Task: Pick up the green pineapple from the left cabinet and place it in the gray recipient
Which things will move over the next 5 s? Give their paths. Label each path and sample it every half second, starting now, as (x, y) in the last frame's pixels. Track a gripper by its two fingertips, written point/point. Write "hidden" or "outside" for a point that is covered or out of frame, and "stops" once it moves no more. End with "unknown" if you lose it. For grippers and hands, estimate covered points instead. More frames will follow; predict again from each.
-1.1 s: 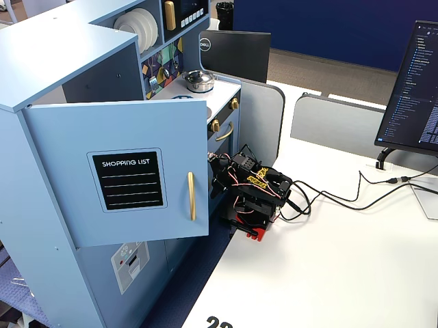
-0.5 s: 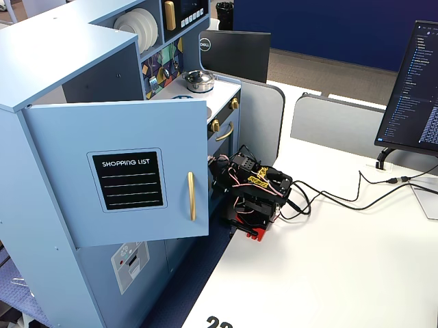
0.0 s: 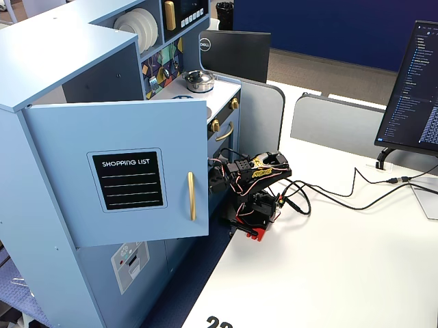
green toy pineapple: hidden hidden hidden hidden hidden hidden (188, 103) (178, 101) (154, 104) hidden hidden
robot gripper: (179, 199)/(179, 193) (168, 189)/(167, 177) (154, 186)/(152, 174) (138, 185)/(137, 175) (130, 179)/(130, 171) (153, 151)/(155, 144) (176, 123)/(181, 117) (176, 109)/(181, 104) (153, 112)/(159, 105) (158, 121)/(168, 111) (181, 160)/(186, 155)

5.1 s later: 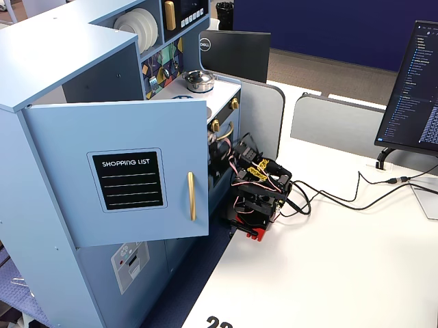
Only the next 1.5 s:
robot gripper: (186, 168)/(190, 163) (192, 191)/(194, 188) stops

